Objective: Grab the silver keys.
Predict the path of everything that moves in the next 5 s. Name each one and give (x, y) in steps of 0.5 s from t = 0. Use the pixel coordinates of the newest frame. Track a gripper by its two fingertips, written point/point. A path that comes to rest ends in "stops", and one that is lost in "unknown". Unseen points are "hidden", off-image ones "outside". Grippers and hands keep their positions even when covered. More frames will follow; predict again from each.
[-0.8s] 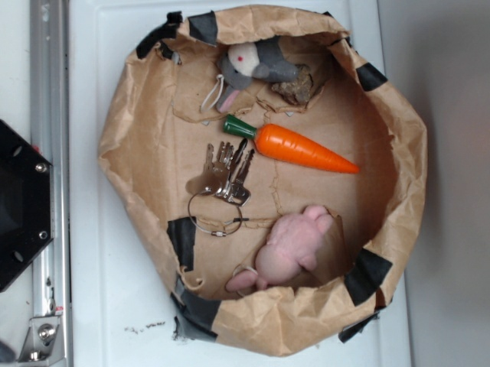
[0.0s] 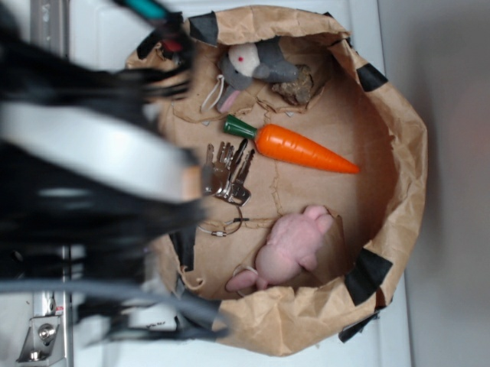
black robot gripper: (126, 210)/(126, 134) (191, 196)/(193, 127) (230, 206)/(234, 141) (231, 212)/(240, 148) (228, 190)/(236, 130) (224, 199)/(238, 140) (223, 209)/(240, 150) (224, 216)/(240, 159) (225, 218)/(243, 161) (226, 213)/(242, 158) (227, 196)/(235, 162)

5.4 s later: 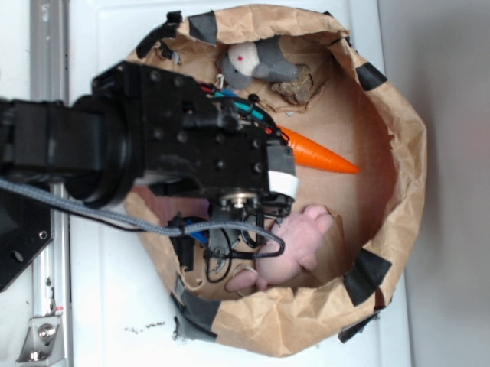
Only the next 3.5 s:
black robot gripper: (227, 181)/(230, 168) (226, 174)/(228, 162) (220, 146)/(222, 132) (218, 130)/(219, 115) (218, 130)/(220, 115) (227, 161)/(231, 148) (233, 165)/(237, 151) (263, 135)/(265, 117)

